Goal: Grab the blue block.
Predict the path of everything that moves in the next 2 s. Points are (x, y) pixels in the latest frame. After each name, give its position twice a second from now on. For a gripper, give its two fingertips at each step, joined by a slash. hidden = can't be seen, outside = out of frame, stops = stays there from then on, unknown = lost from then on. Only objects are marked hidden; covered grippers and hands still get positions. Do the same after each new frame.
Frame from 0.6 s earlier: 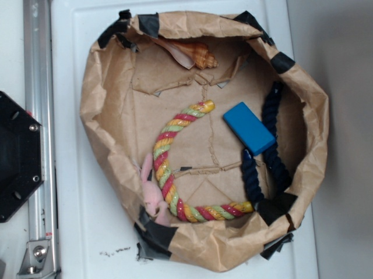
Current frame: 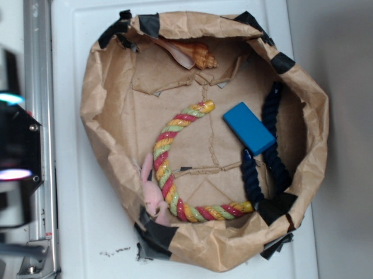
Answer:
blue block: (249, 128) (249, 128) (249, 129) (249, 129) (233, 138)
robot's right gripper: (20, 91)/(25, 188) (222, 68)/(197, 136) (260, 76)/(229, 125) (269, 94)/(241, 135) (252, 117)/(235, 148)

